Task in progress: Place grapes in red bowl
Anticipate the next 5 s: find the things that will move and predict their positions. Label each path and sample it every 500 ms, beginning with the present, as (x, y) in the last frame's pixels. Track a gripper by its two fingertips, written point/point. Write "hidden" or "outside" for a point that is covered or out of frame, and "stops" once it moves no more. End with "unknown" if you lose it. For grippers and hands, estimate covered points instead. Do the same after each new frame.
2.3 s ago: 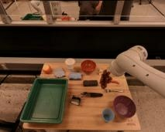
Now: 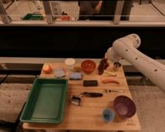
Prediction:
bunch of dark red grapes: (103, 66) (100, 65) (99, 62) (96, 60) (92, 59) (90, 58) (88, 58) (86, 59) stops
robot's right gripper: (106, 60)/(106, 59) (103, 59)/(103, 58) (102, 56)/(101, 55) (100, 55)/(99, 53) (95, 53)/(94, 52) (94, 52)/(93, 51) (91, 53)/(91, 52) (89, 54)/(88, 52) stops

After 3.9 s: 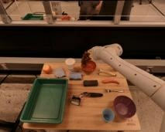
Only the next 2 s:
robot's right gripper: (88, 53)/(88, 52) (88, 53)/(88, 52) (88, 54)/(88, 52) (89, 54)/(88, 51) (91, 57)/(87, 46)

